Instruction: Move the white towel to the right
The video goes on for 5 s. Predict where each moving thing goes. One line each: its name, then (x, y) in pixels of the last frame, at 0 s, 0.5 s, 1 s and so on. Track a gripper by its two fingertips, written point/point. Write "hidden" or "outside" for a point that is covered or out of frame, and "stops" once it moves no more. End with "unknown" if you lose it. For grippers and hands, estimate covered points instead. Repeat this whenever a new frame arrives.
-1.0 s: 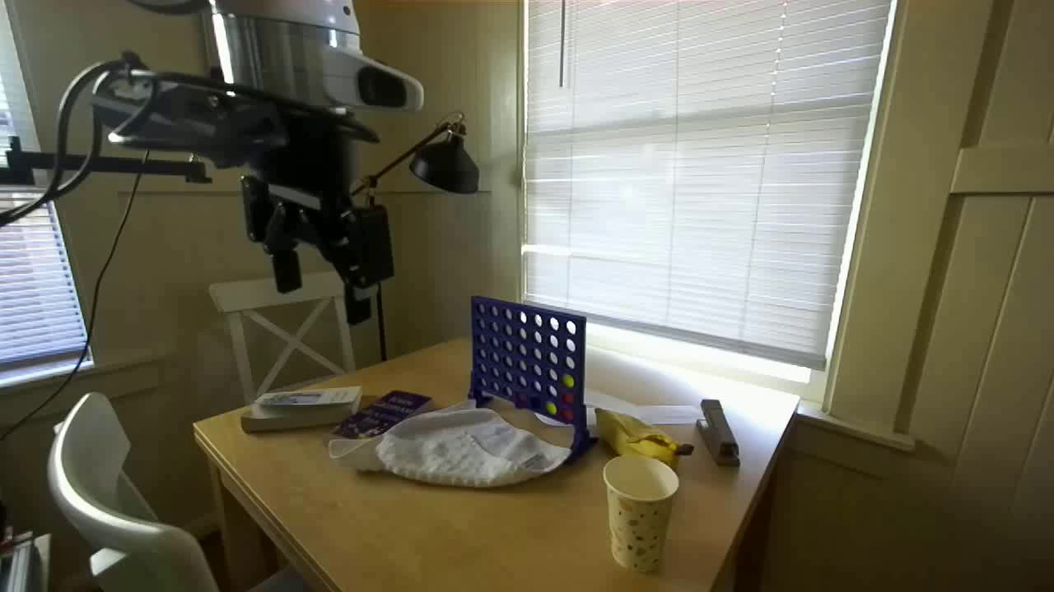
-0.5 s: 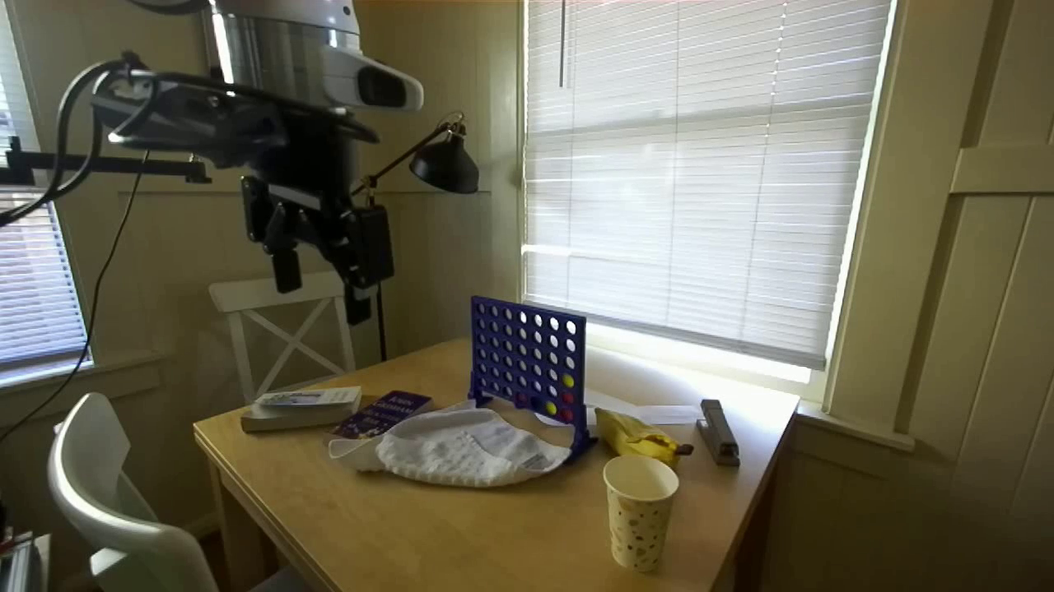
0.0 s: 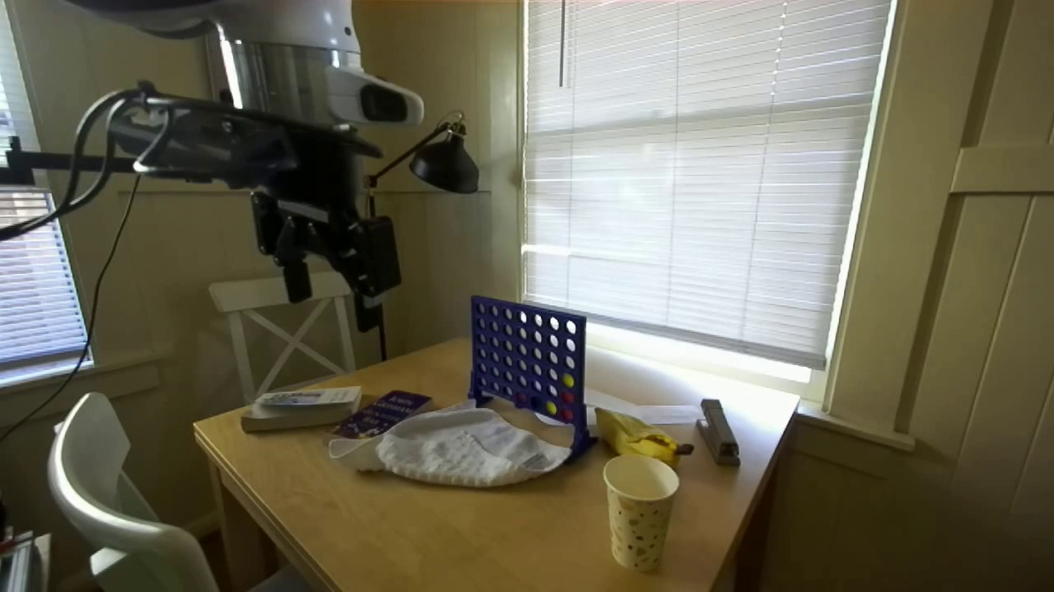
white towel: (459, 447) (459, 447) (459, 447) (459, 447) (459, 447) (459, 447) (459, 447) (468, 450) (455, 445) (431, 437) (407, 428)
gripper: (368, 328)/(305, 303) (393, 357)/(342, 333) (412, 371)/(366, 356) (432, 416)/(386, 413) (444, 454)/(399, 452) (440, 453)/(398, 448) (458, 446)/(422, 440) (475, 451)/(450, 444) (472, 448)/(465, 446) (458, 451)/(455, 450) (427, 400)/(424, 399)

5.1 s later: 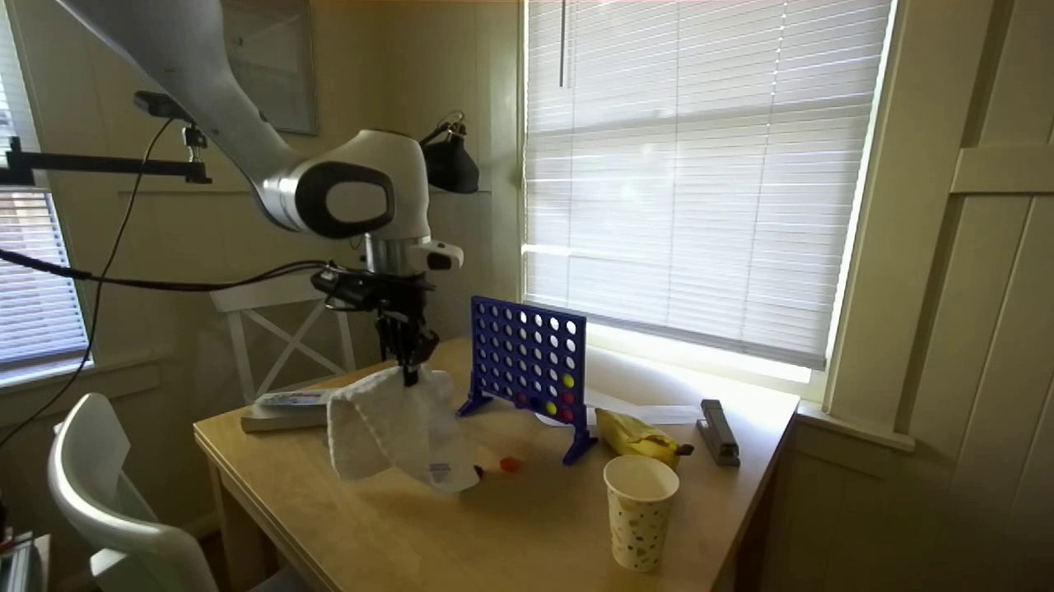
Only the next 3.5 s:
white towel: (400, 426) (406, 449) (412, 473) (428, 497) (481, 520) (501, 532) (487, 521) (487, 520)
gripper: (412, 384)/(409, 383) (391, 366)/(388, 363) (425, 414)/(422, 412) (476, 479)/(472, 477) (533, 541)/(529, 539) (565, 566)/(552, 559) (569, 495)/(532, 481) (521, 420)/(485, 402)

